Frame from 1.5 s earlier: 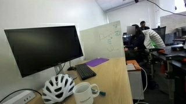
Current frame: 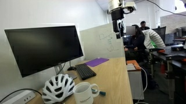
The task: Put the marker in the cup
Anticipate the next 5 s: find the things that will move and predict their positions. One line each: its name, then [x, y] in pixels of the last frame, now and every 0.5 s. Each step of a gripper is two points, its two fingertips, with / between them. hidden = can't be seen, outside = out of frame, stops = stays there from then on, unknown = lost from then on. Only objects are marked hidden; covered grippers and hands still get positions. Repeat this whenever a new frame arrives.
green and white marker: [96, 91] [96, 91] [96, 91] [96, 91] [96, 91] [96, 91] [97, 90] [92, 85] [89, 78] [88, 73] [88, 69]
gripper: [122, 37]/[119, 38] [121, 38]/[117, 40] [115, 50]/[110, 52] [103, 69]/[97, 75] [98, 78]/[91, 86] [98, 83]/[93, 91] [95, 88]/[93, 91] [91, 86]/[90, 88] [85, 76]/[85, 77] [84, 72]/[85, 73] [84, 70]/[85, 71]

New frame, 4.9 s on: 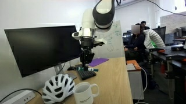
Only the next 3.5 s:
green and white marker: [88, 69] [87, 69] [79, 66] [75, 71] [73, 76] [73, 80] [78, 89] [82, 95]
gripper: [84, 70]/[85, 71] [84, 71]/[86, 71] [75, 66]/[78, 67] [72, 71]/[74, 71] [68, 76]/[71, 77] [69, 80]/[71, 80] [72, 83]/[75, 84] [69, 80]/[78, 81]

